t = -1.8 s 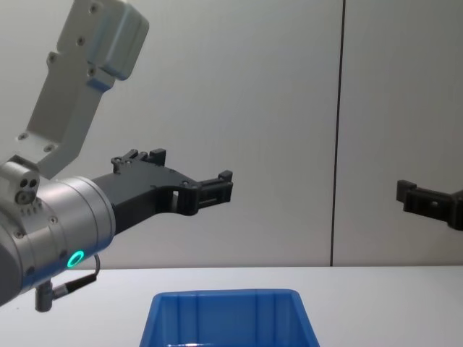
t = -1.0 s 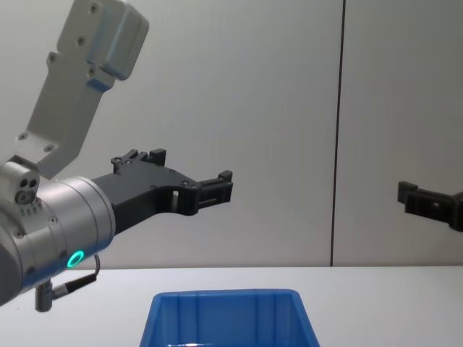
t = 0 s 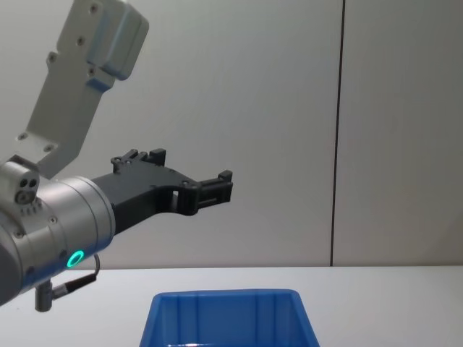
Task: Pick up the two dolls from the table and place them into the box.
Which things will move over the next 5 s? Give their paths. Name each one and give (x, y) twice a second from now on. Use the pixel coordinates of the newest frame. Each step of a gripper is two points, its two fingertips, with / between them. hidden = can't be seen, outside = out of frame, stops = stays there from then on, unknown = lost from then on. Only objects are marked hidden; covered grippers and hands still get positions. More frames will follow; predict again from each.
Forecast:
brown toy lion: hidden hidden hidden hidden hidden (449, 317) (399, 268) (324, 269) (278, 293) hidden hidden
robot's right gripper: outside outside outside outside outside (453, 313)/outside (396, 254)/(410, 244) (314, 254)/(328, 242) (250, 302)/(270, 281) (245, 314)/(282, 276) (311, 314)/(349, 278)

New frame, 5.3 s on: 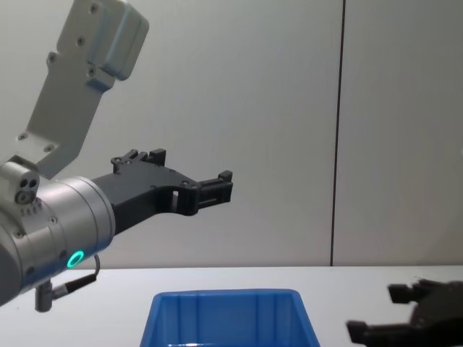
pink toy pig: hidden hidden hidden hidden (406, 346) (385, 327) (337, 286) (280, 262) hidden hidden hidden
robot's right gripper: (355, 339)/(394, 301) outside/(432, 344) outside outside outside outside (342, 299)/(358, 284) (274, 293)/(291, 275) (245, 301)/(281, 265) (295, 288)/(335, 252) (343, 288)/(383, 255)

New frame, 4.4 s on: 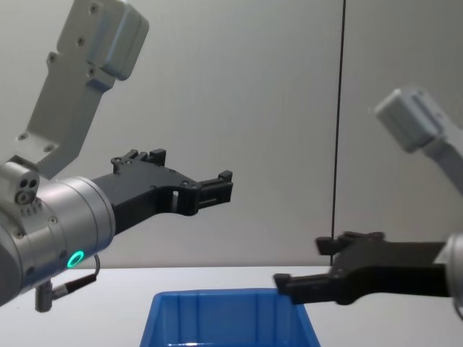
robot's left gripper: (161, 155)/(222, 177) (160, 156)/(222, 177) (118, 164)/(180, 190) (60, 213)/(124, 242) (39, 280)/(101, 312) (37, 332)/outside outside outside outside outside (88, 300)/(108, 312)
robot's right gripper: (278, 289)/(318, 252) (337, 288)/(377, 255) (357, 288)/(397, 256) (362, 288)/(402, 256) stops

